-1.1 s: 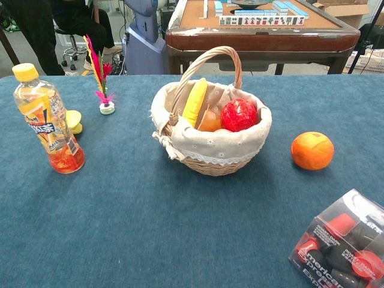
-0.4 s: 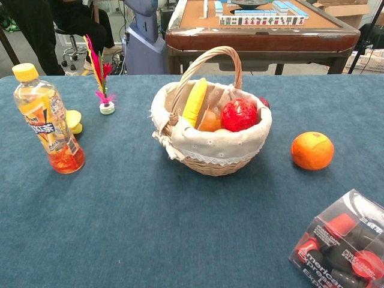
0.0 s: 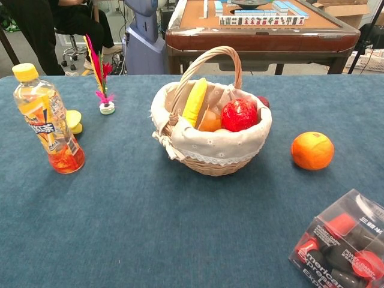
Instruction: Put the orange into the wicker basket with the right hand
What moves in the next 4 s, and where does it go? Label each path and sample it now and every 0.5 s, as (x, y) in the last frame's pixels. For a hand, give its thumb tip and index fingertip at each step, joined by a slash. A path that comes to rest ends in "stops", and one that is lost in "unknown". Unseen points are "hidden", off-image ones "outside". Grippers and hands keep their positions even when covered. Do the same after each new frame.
orange: (313, 151) (313, 151) (313, 151) (314, 151) (304, 116) (269, 98) (210, 121) (184, 122) (184, 123)
right robot hand: outside (355, 150)/(321, 100) (331, 164)/(299, 118) (317, 167)/(295, 136) (308, 134)/(284, 98) (271, 115)/(251, 78) (259, 108)/(238, 56) (344, 103)/(317, 44) outside

